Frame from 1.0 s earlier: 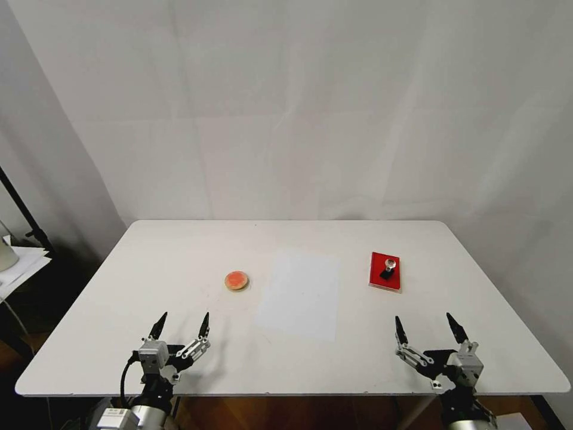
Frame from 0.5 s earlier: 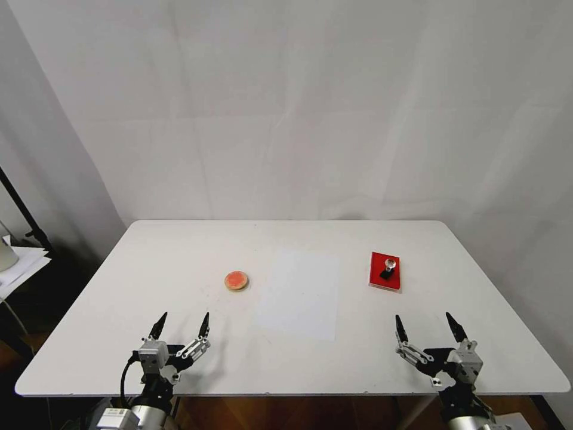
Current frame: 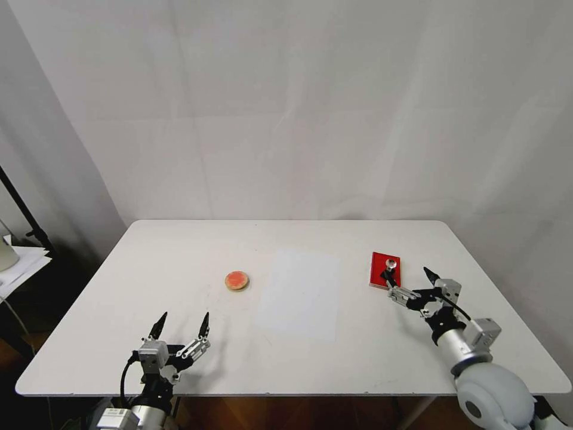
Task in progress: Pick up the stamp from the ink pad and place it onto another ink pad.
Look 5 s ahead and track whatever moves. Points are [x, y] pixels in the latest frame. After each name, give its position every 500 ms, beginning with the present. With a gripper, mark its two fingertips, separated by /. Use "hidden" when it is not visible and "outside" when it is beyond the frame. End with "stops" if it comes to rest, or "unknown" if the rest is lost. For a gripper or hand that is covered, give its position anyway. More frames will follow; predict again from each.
black stamp with clear knob: [389, 269] [389, 269] [389, 269] [383, 269] [383, 268] [327, 242] [289, 277] [294, 282] [282, 252] [233, 262] [232, 269]
robot's right gripper: [426, 267]/[388, 268] [410, 264]/[376, 265] [401, 263]/[377, 263] [388, 263]/[382, 263] [386, 262]/[383, 262] [329, 235]/[327, 235] [290, 270]/[288, 271] [294, 279]/[292, 280] [281, 244]/[279, 245] [233, 254]/[231, 255] [232, 263]/[230, 264]

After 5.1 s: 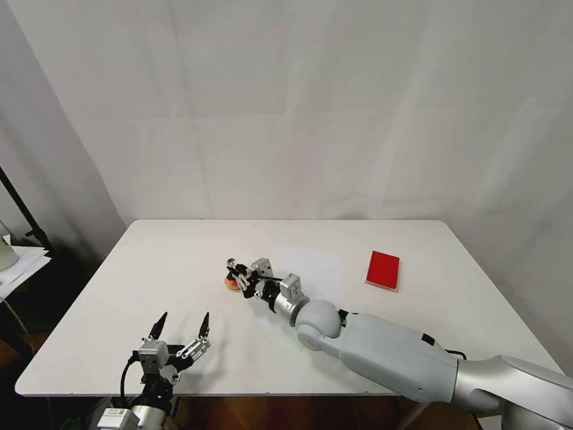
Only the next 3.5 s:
robot's right gripper: [232, 263]/[229, 264] [234, 268]/[231, 270] [239, 265]/[229, 272] [247, 261]/[221, 281] [325, 252]/[297, 279] [457, 285]/[409, 287] [463, 317]/[413, 317] [459, 314]/[410, 315]

